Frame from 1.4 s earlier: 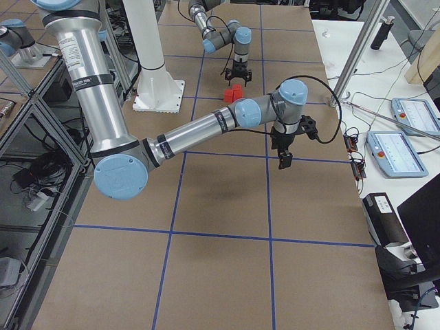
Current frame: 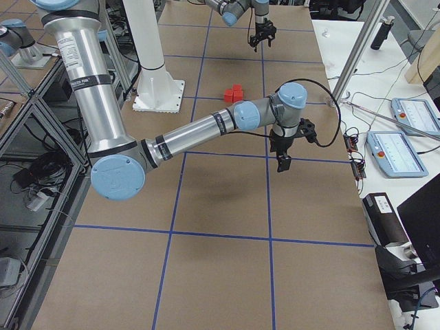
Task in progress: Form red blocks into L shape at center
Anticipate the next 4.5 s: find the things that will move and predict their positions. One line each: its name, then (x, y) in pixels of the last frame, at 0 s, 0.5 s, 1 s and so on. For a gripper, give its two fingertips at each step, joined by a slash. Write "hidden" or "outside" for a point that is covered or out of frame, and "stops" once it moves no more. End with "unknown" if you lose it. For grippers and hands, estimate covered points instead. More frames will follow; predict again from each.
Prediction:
robot's left gripper: (269, 42)/(257, 48) (263, 16)/(256, 23) outside/(248, 3) outside stops
robot's right gripper: (273, 153)/(280, 172) (269, 170)/(274, 190) (261, 181)/(265, 202) (256, 188)/(259, 210) (250, 196)/(252, 218) (244, 203)/(244, 226) (239, 208)/(238, 231) (236, 209)/(234, 233) stops

